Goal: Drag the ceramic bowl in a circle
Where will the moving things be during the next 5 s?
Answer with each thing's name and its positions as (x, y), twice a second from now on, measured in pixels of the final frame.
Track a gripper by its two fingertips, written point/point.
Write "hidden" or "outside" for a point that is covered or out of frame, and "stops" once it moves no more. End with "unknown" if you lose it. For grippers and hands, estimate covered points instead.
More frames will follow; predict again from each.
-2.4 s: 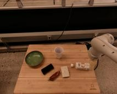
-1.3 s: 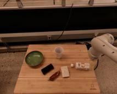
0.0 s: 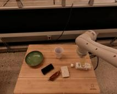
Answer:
robot's right gripper: (82, 65)/(77, 52) (76, 63)/(71, 51) (74, 62)/(68, 50) (69, 60)/(62, 50) (65, 60)/(57, 50) (62, 59)/(54, 50) (59, 58)/(50, 50) (55, 59)/(46, 51) (54, 59)/(44, 52) (50, 61)/(41, 54) (48, 61)/(38, 55)

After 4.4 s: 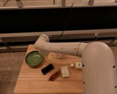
green ceramic bowl: (34, 59) (34, 59) (34, 59) (34, 59) (34, 59) (34, 59) (36, 59) (37, 60) (38, 59) (38, 59) (38, 58)
robot's right gripper: (50, 61)/(41, 54) (48, 61)/(39, 55) (48, 61)/(38, 56) (50, 63)/(41, 57) (49, 63)/(39, 58) (48, 64)/(40, 60) (46, 64)/(40, 61) (43, 63)/(42, 63) (45, 64)/(44, 63) (45, 63)/(44, 63) (46, 63)/(45, 63)

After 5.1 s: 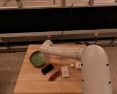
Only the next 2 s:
green ceramic bowl: (38, 58) (39, 58) (40, 57) (43, 57) (44, 56)
robot's right gripper: (45, 63)/(45, 63) (46, 62)/(45, 62) (47, 61)/(46, 61) (49, 61)/(48, 60) (51, 61)/(51, 60)

